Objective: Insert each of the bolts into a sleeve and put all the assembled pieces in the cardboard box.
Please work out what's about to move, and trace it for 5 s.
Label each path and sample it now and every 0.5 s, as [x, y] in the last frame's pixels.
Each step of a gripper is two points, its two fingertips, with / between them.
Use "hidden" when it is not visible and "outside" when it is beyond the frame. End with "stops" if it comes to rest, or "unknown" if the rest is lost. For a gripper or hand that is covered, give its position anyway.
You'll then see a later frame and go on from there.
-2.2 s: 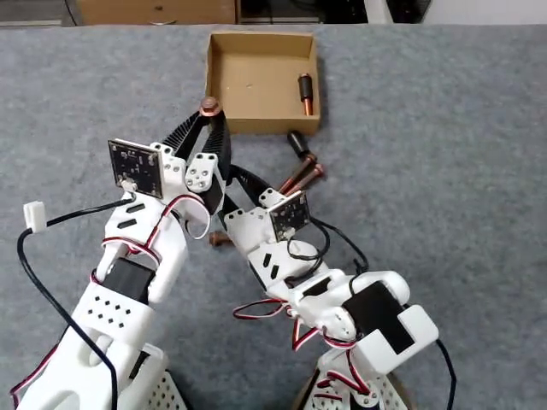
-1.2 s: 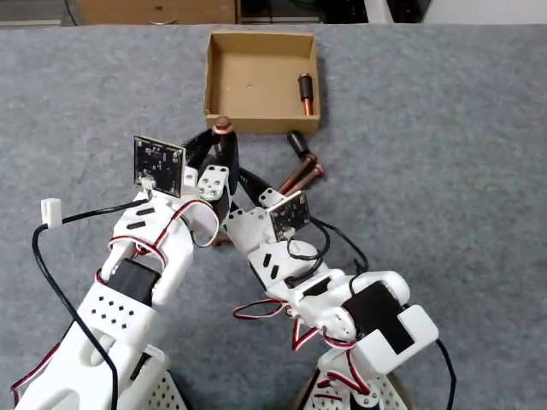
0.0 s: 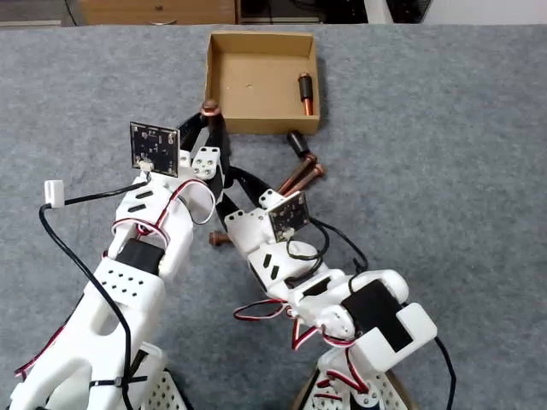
copper bolt: [215, 128] [216, 132] [217, 136] [217, 141] [218, 146] [220, 150] [227, 155] [233, 160] [247, 131] [263, 93] [279, 56]
black sleeve: [225, 173] [225, 173] [225, 172] [224, 172] [224, 172] [226, 170] [229, 165] [233, 161] [247, 128] [263, 89] [279, 50]
left gripper: [203, 114]/[220, 114] [203, 118]/[222, 119] [206, 122]/[225, 122] [206, 126]/[225, 126] [206, 129]/[225, 130] [203, 131]/[225, 132] [194, 129]/[227, 131] [186, 127]/[228, 131] [152, 109]/[192, 109] [110, 86]/[146, 82] [69, 64]/[101, 56]
right gripper: [213, 179]/[230, 167] [213, 179]/[230, 167] [213, 179]/[230, 167] [212, 178]/[230, 166] [212, 178]/[230, 166] [214, 176]/[232, 164] [218, 172]/[236, 161] [222, 167]/[241, 157] [237, 135]/[255, 127] [253, 96]/[272, 90] [270, 57]/[288, 54]

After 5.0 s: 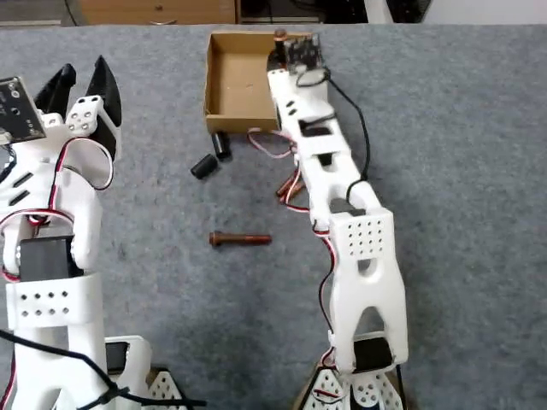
copper bolt: [279, 56] [279, 61] [282, 67] [285, 73] [287, 77] hidden hidden [293, 89] hidden hidden hidden
black sleeve: [279, 50] [279, 55] [281, 60] [284, 66] [285, 69] hidden hidden [291, 81] hidden hidden hidden
right gripper: [270, 57]/[288, 54] [269, 63]/[288, 60] [272, 69]/[291, 65] [275, 75]/[294, 71] [277, 79]/[297, 75] [276, 81]/[301, 77] [281, 74]/[307, 71] [282, 88]/[308, 84] [277, 132]/[302, 126] [285, 147]/[310, 139] [289, 148]/[313, 139]

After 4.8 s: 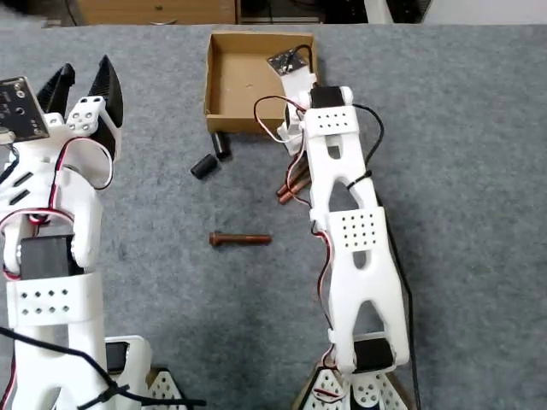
copper bolt: [302, 184] [303, 187] [305, 191] [306, 193] [308, 195] stops
left gripper: [68, 63]/[105, 56] [75, 67]/[111, 59] [76, 67]/[112, 60] [84, 70]/[120, 63] [123, 81]/[158, 77] [161, 92]/[197, 91] [256, 112]/[286, 115] [303, 142]/[330, 152] [308, 162]/[330, 174] [310, 171]/[325, 183] [294, 155]/[307, 166]
right gripper: [287, 146]/[312, 138] [291, 151]/[314, 141] [291, 159]/[310, 149] [301, 156]/[319, 148] [326, 126]/[344, 121] [351, 97]/[369, 95] [429, 111]/[447, 114] [466, 124]/[482, 130] [466, 131]/[482, 136] [465, 132]/[481, 138] [458, 117]/[475, 122]

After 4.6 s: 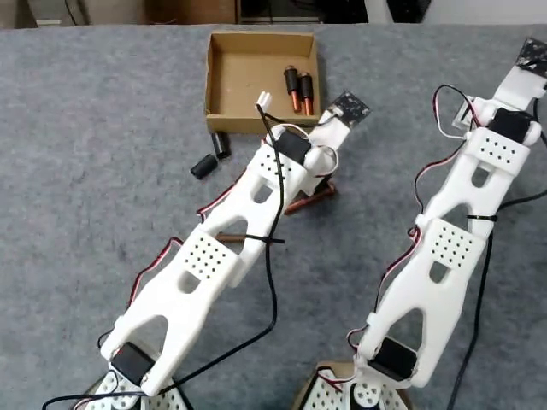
copper bolt: [302, 184] hidden hidden [141, 209] [143, 211] [149, 216] [158, 222] [166, 229] [168, 230] [168, 231] [156, 179]
black sleeve: hidden hidden hidden hidden [351, 133] [352, 129] [352, 122] [353, 115] [353, 113] [353, 113] [317, 153]
left gripper: [311, 172]/[324, 184] [290, 151]/[303, 162] [268, 131]/[282, 139] [176, 175]/[192, 181] [141, 198]/[158, 202] [146, 205]/[163, 209] [154, 211]/[170, 215] [162, 217]/[176, 221] [164, 218]/[178, 223] [166, 219]/[180, 224] [148, 170]/[165, 175]
right gripper: [465, 132]/[481, 138] [456, 114]/[474, 119] [448, 96]/[466, 100] [411, 106]/[429, 107] [366, 131]/[385, 128] [346, 141]/[365, 136] [346, 135]/[365, 129] [346, 129]/[365, 123] [346, 127]/[365, 121] [346, 126]/[365, 121] [310, 163]/[328, 155]

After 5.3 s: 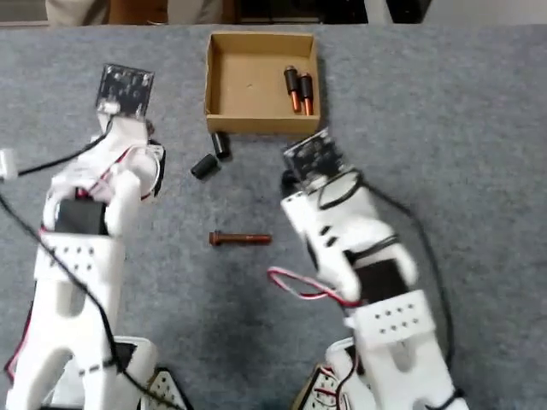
copper bolt: [146, 141] [155, 121] [172, 120] [181, 127] [195, 133] [206, 138] [217, 142] [227, 143] [233, 142] [229, 139] [227, 145]
black sleeve: [290, 183] [251, 166] [240, 183] [249, 173] [258, 166] [254, 169] [250, 173] [246, 176] [242, 179] stops
left gripper: [135, 133]/[154, 138] [140, 110]/[161, 111] [153, 107]/[177, 107] [160, 115]/[185, 115] [172, 121]/[198, 121] [185, 126]/[211, 129] [197, 132]/[224, 136] [209, 133]/[235, 138] [218, 131]/[242, 134] [214, 127]/[238, 128] [212, 134]/[237, 135]
right gripper: [283, 190]/[301, 180] [239, 173]/[260, 162] [228, 189]/[249, 177] [236, 179]/[259, 169] [244, 171]/[268, 161] [241, 175]/[264, 165] [238, 180]/[260, 169] [234, 183]/[255, 172] stops

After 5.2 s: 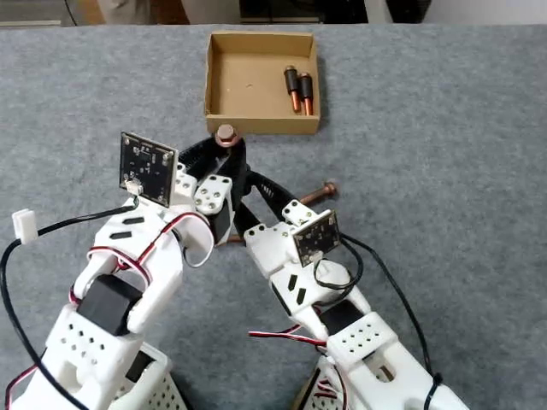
copper bolt: [230, 149] [232, 151] [238, 154] [241, 162] [240, 166] [240, 171] [248, 176] [277, 144] [277, 110] [281, 81] [275, 69]
black sleeve: [242, 179] [242, 179] [242, 179] [242, 179] [242, 179] [241, 180] [247, 176] [277, 143] [277, 108] [280, 79] [274, 64]
left gripper: [215, 138]/[241, 140] [219, 138]/[244, 140] [227, 139]/[249, 142] [231, 146]/[267, 152] [230, 153]/[272, 164] [228, 154]/[269, 168] [215, 152]/[251, 165] [162, 150]/[187, 153] [91, 189]/[107, 183] [44, 207]/[61, 202] [41, 216]/[58, 211]
right gripper: [231, 185]/[251, 173] [231, 185]/[251, 173] [231, 185]/[251, 173] [231, 186]/[251, 175] [231, 187]/[251, 176] [230, 188]/[250, 176] [236, 181]/[258, 170] [265, 144]/[288, 135] [264, 112]/[286, 104] [268, 86]/[290, 81] [263, 72]/[283, 68]

